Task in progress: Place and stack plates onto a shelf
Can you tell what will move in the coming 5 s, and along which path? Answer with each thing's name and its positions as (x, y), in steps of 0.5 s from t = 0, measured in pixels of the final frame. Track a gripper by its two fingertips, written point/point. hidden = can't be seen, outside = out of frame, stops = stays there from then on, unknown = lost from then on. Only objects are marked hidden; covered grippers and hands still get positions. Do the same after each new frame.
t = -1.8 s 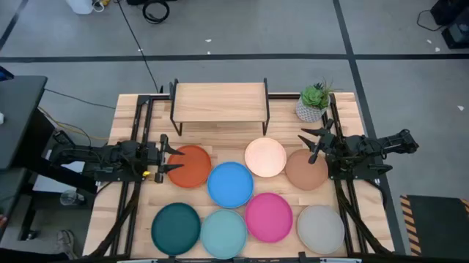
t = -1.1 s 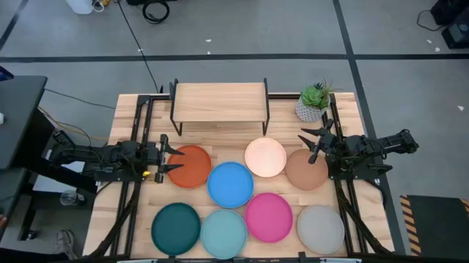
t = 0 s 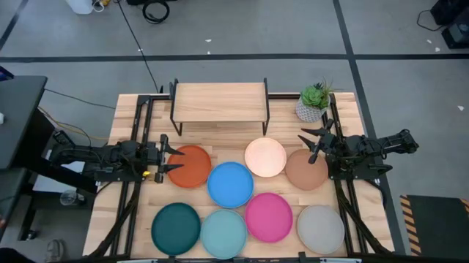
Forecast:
cream plate: (265, 157) (265, 157) (265, 157) (265, 157) (265, 157) (265, 157) (265, 157) (265, 157) (265, 157) (262, 155) (247, 147)
robot's left gripper: (185, 155)/(184, 165) (185, 155)/(184, 165) (185, 155)/(184, 165) (185, 155)/(184, 165) (184, 153)/(182, 162) (178, 157)/(174, 166) (173, 161)/(169, 172) (179, 155)/(175, 166) (184, 152)/(181, 162) stops
robot's right gripper: (298, 135)/(301, 129) (298, 135)/(301, 129) (298, 135)/(301, 129) (298, 135)/(301, 129) (297, 137)/(299, 131) (290, 150)/(290, 144) (267, 163)/(268, 159) (270, 174)/(271, 169) (272, 179)/(271, 171) (271, 176)/(271, 175) (258, 170)/(257, 169)

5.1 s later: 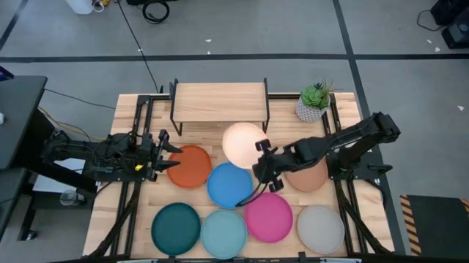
cream plate: (245, 145) (243, 113) (242, 101) stops
orange plate: (188, 166) (188, 166) (188, 166) (188, 166) (188, 166) (188, 166) (188, 166) (188, 166) (188, 168) (191, 156) (200, 115)
robot's left gripper: (184, 152)/(181, 162) (184, 153)/(181, 163) (184, 152)/(181, 162) (184, 152)/(182, 162) (184, 149)/(182, 159) (194, 162)/(192, 171) (195, 178)/(195, 186) (193, 181)/(194, 189) (193, 184)/(193, 187) (188, 184)/(188, 184) (201, 136)/(202, 136)
robot's right gripper: (255, 166)/(255, 165) (250, 129)/(250, 129) (252, 123)/(252, 122) (253, 123)/(252, 120) (249, 126)/(248, 118) (248, 155)/(249, 147) (249, 158)/(250, 151) (246, 160)/(248, 153) (245, 161)/(247, 154) (246, 162)/(248, 155) (248, 164)/(250, 157)

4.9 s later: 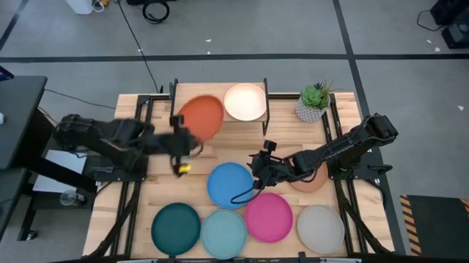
orange plate: (200, 118) (201, 96) stops
dark teal plate: (176, 229) (176, 229) (176, 229) (176, 229) (176, 229) (176, 229) (176, 229) (167, 230) (189, 180) (200, 116) (200, 94)
robot's left gripper: (200, 142)/(200, 142) (203, 116)/(203, 116) (202, 118)/(202, 118) (202, 116)/(202, 122) (197, 164)/(195, 172) (188, 204)/(185, 211) (187, 202)/(185, 207) (178, 205)/(178, 205) (193, 152)/(193, 152) (189, 79)/(189, 79) (185, 81)/(185, 81)

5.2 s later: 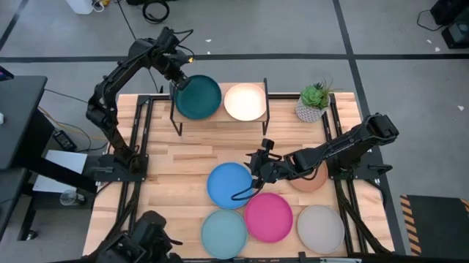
blue plate: (230, 185) (230, 185) (230, 185) (230, 185) (229, 184) (225, 181) (220, 179) (217, 158) (206, 114) (200, 96) (199, 99)
robot's left gripper: (184, 82)/(184, 82) (185, 77)/(188, 80) (207, 107)/(207, 115) (198, 147)/(198, 155) (202, 171)/(201, 178) (210, 190)/(207, 197) (209, 196)/(209, 196) (201, 187)/(201, 187) (200, 125)/(200, 125) (198, 118)/(198, 119) (202, 120)/(201, 128)
robot's right gripper: (245, 162)/(247, 155) (245, 162)/(247, 155) (247, 159)/(249, 152) (249, 167)/(251, 161) (251, 168)/(253, 161) (251, 167)/(252, 161) (251, 169)/(253, 163) (261, 164)/(263, 157) stops

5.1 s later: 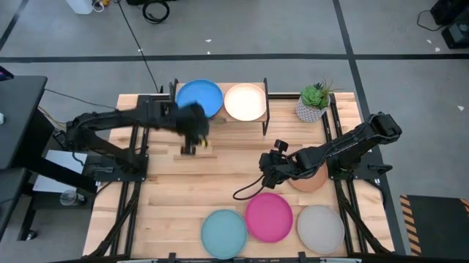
light teal plate: (224, 234) (224, 234) (224, 234) (221, 234) (222, 213) (229, 161) (235, 110) (248, 102) (245, 96) (244, 105) (244, 105)
robot's left gripper: (206, 131)/(205, 140) (213, 189)/(214, 196) (216, 205)/(218, 212) (216, 207)/(217, 214) (213, 204)/(214, 204) (213, 137)/(213, 138) (224, 93)/(225, 93) (237, 84)/(238, 84) (233, 80)/(234, 80) (235, 80)/(238, 84) (238, 104)/(238, 110)
robot's right gripper: (261, 164)/(264, 157) (262, 164)/(264, 157) (262, 165)/(264, 158) (261, 167)/(263, 160) (261, 167)/(263, 160) (263, 171)/(265, 164) (267, 169)/(269, 162) (271, 159)/(274, 153) stops

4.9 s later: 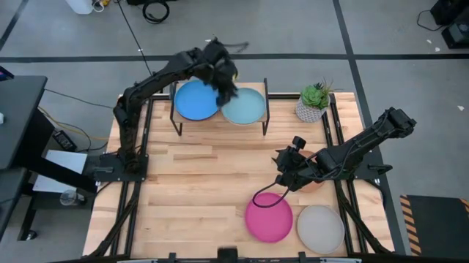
tan plate: (306, 170) (306, 170) (306, 170) (306, 170) (306, 170) (306, 170) (306, 170) (298, 166) (281, 146) (261, 117) (247, 102)
robot's left gripper: (238, 92)/(238, 98) (246, 124)/(244, 131) (247, 119)/(247, 125) (247, 118)/(246, 125) (237, 166)/(234, 173) (221, 181)/(218, 188) (211, 177)/(209, 184) (208, 174)/(207, 181) (210, 174)/(209, 181) (207, 171)/(207, 178) (204, 169)/(204, 176)
robot's right gripper: (273, 158)/(276, 151) (273, 159)/(277, 152) (275, 158)/(278, 151) (275, 158)/(278, 152) (287, 168)/(290, 162) (288, 177)/(291, 171) (286, 179)/(289, 174) (288, 179)/(289, 176) (284, 171)/(284, 170) (263, 143)/(263, 142) (250, 123)/(250, 122)

